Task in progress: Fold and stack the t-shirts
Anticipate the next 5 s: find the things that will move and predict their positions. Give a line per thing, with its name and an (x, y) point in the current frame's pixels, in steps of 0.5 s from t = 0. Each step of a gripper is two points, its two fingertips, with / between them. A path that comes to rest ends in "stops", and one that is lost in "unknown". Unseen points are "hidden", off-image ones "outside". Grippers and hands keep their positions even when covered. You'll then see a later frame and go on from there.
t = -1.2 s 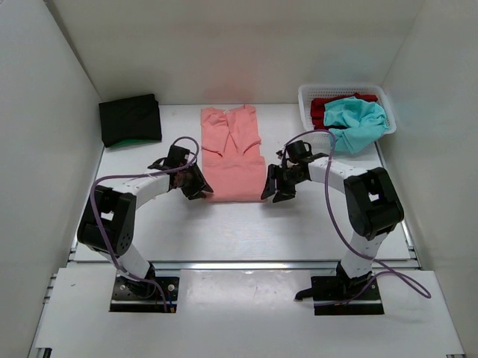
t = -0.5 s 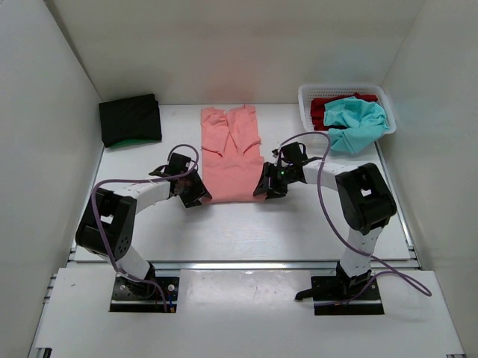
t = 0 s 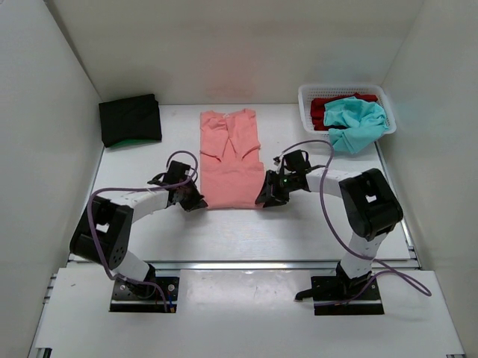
pink t-shirt: (231, 160) (232, 179) (229, 198) (229, 187) (236, 167) (237, 165) (237, 165) (232, 157) (197, 131) (161, 114) (136, 111)
robot's left gripper: (206, 205)/(206, 205) (201, 215)/(201, 215) (197, 239)/(197, 239) (196, 199)/(196, 199) (189, 144)/(194, 137) (194, 162)/(204, 154) (200, 179)/(213, 172) (214, 172)/(214, 172) (176, 111)/(177, 111) (146, 96)/(146, 96) (113, 95)/(114, 94)
robot's right gripper: (256, 202)/(263, 205) (259, 227)/(261, 227) (265, 240)/(266, 240) (261, 188)/(263, 188) (254, 124)/(265, 130) (261, 134)/(277, 138) (273, 127)/(290, 131) (293, 120)/(305, 125) (313, 135)/(322, 143) (316, 142)/(324, 151) (304, 140)/(312, 148)

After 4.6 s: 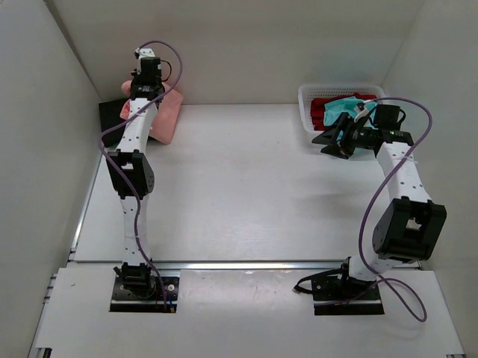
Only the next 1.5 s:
pink t-shirt: (154, 111) (131, 111) (124, 113) (120, 116)
robot's left gripper: (141, 93)/(141, 93) (107, 96)/(108, 96) (100, 103)/(119, 93) (154, 126)/(171, 113)
robot's right gripper: (313, 141)/(322, 150) (302, 137)/(310, 145) (295, 129)/(309, 141) (303, 128)/(323, 139)

